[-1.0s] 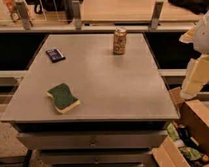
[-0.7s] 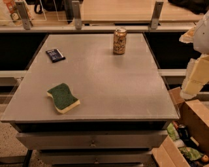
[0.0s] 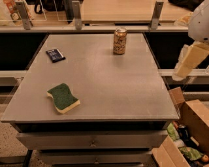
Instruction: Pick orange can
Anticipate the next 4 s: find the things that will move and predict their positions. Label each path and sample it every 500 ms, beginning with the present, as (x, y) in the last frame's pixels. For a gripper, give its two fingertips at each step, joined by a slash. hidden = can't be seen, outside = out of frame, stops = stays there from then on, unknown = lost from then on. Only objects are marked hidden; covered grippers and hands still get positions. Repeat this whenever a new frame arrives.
orange can: (120, 41) (120, 41) (120, 41) (120, 41) (120, 41) (120, 41) (119, 41) (117, 40) (115, 38)
robot gripper: (177, 78)/(176, 23) (162, 63)/(164, 15) (146, 51)/(151, 11) (132, 47)/(142, 15) (122, 47)/(132, 22) (119, 48)/(128, 27) (116, 47)/(124, 29) (112, 45)/(119, 32) (110, 43)/(117, 31)

